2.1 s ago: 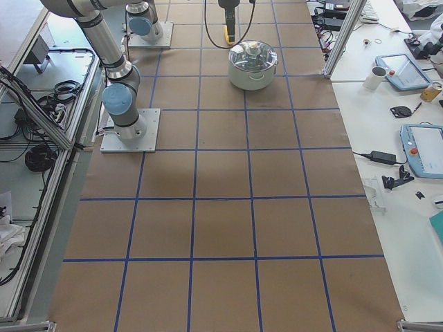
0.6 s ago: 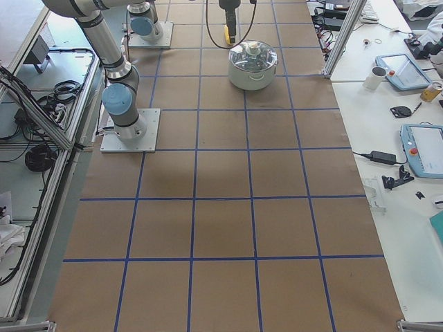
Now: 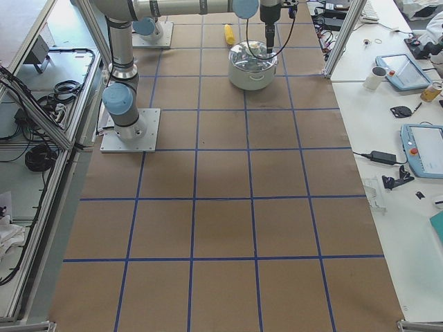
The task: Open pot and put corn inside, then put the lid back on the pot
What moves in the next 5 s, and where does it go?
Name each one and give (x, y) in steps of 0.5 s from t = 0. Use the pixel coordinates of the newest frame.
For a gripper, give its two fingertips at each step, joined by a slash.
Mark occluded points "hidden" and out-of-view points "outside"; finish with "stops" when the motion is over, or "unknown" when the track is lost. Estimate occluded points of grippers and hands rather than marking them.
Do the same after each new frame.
yellow corn cob: (229, 34) (229, 34) (229, 34) (229, 34) (229, 34) (229, 34) (229, 34) (229, 34) (229, 34) (230, 29) (232, 21)
robot's left gripper: (229, 5)/(240, 10) (221, 13)/(235, 17) (224, 21)/(239, 24) (227, 25)/(241, 27) (226, 28)/(240, 30) (225, 31)/(238, 32) (224, 33)/(237, 35) (221, 35)/(234, 37) (221, 36)/(234, 39) (222, 37)/(232, 39) (222, 34)/(228, 36)
robot's right gripper: (268, 41)/(269, 54) (270, 39)/(269, 51) (263, 45)/(262, 57) (260, 46)/(259, 57) (258, 47)/(257, 57) (257, 48)/(256, 57) (257, 47)/(256, 56) (257, 48)/(256, 56) (257, 49)/(256, 55) (257, 45)/(256, 51) (250, 38)/(250, 45)

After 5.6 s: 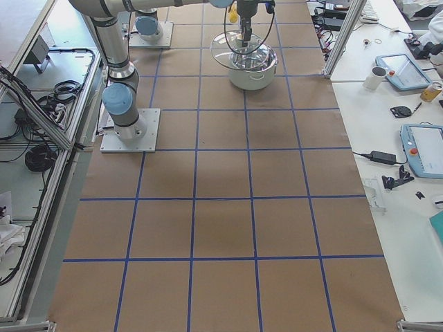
glass pot lid: (239, 50) (237, 55) (235, 58) (235, 59) (235, 59) (235, 59) (235, 59) (235, 59) (235, 57) (236, 56) (238, 55)
yellow corn cob: (233, 12) (243, 22) (252, 31) (255, 38) (257, 50) (256, 62) stops
robot's left gripper: (231, 12)/(236, 13) (244, 10)/(249, 11) (246, 32)/(252, 32) (251, 42)/(256, 42) (253, 55)/(258, 55) (252, 61)/(257, 61) (252, 60)/(258, 60) (252, 60)/(258, 60) (249, 59)/(261, 59) (247, 52)/(264, 52) (247, 28)/(265, 28)

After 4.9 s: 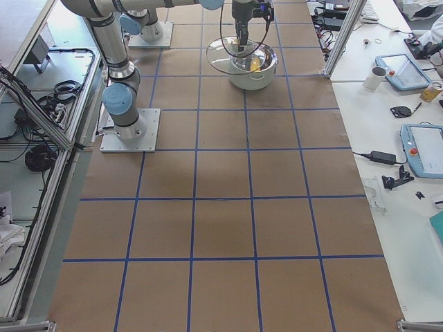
glass pot lid: (236, 55) (244, 55) (251, 55) (253, 54) (256, 53) (257, 53) (255, 54) stops
robot's left gripper: (247, 35)/(265, 34) (247, 11)/(265, 11) outside outside outside outside outside outside stops
robot's right gripper: (240, 45)/(241, 52) (242, 45)/(244, 52) (256, 45)/(258, 52) (261, 41)/(262, 47) (261, 43)/(262, 49) (260, 46)/(261, 52) (259, 48)/(259, 54) stops

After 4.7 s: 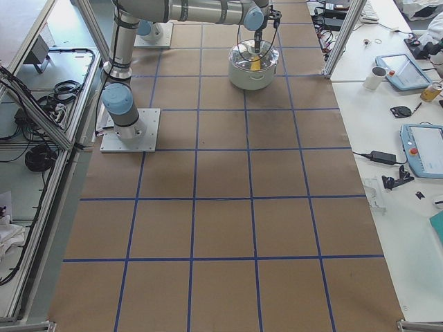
robot's right gripper: (258, 49)/(257, 55) (258, 47)/(257, 53) (256, 48)/(255, 54) (256, 49)/(255, 55) (257, 48)/(256, 54) (257, 48)/(256, 54) (257, 49)/(256, 55) (256, 50)/(255, 56) (256, 49)/(255, 56) (257, 41)/(257, 52) (246, 41)/(246, 53)

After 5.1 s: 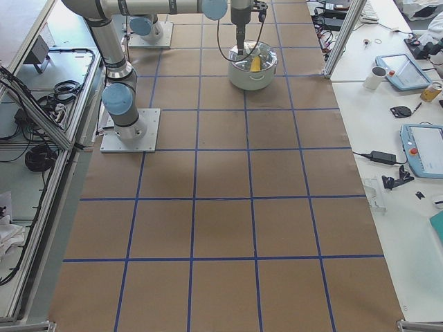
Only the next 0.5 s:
robot's right gripper: (243, 43)/(243, 55) (229, 44)/(228, 56)

